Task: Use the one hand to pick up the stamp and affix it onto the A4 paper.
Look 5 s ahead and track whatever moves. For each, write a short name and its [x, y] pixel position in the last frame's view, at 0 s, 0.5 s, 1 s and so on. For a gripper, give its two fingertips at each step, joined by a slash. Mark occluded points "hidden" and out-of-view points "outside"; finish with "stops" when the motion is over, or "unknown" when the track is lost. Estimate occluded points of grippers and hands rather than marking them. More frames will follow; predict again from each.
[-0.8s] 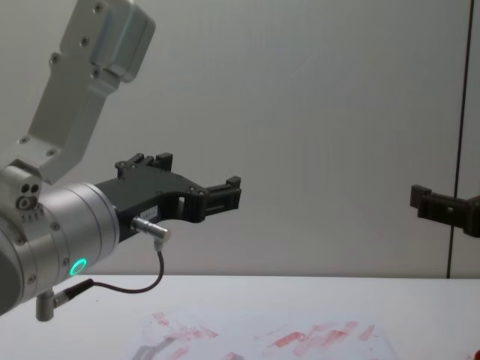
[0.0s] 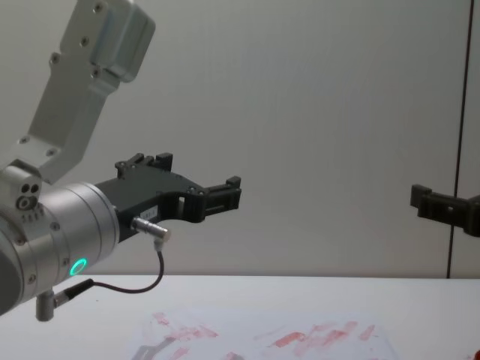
right gripper: [417, 196]/[478, 184] [418, 195]/[478, 184] [462, 208]/[478, 196] outside outside outside [469, 346]/[478, 334] [469, 346]/[478, 334] [469, 344]/[478, 334] [468, 331]/[476, 326] [437, 279]/[455, 274]

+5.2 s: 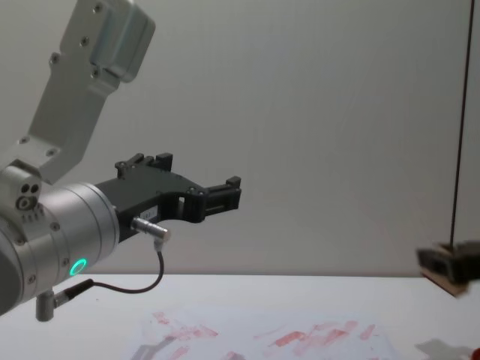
wooden stamp: [445, 272] [371, 252] [371, 293] [372, 333] [370, 358] [370, 351] [426, 309] [470, 309] [478, 313] hidden hidden
right gripper: [424, 258]/[447, 253] [349, 238]/[372, 232] [350, 282]/[372, 275] [351, 326]/[373, 318] [349, 354]/[371, 345] [347, 342]/[368, 333] [401, 298]/[422, 291] [458, 298]/[470, 292] [477, 301]/[478, 295] [478, 307]/[478, 301] outside

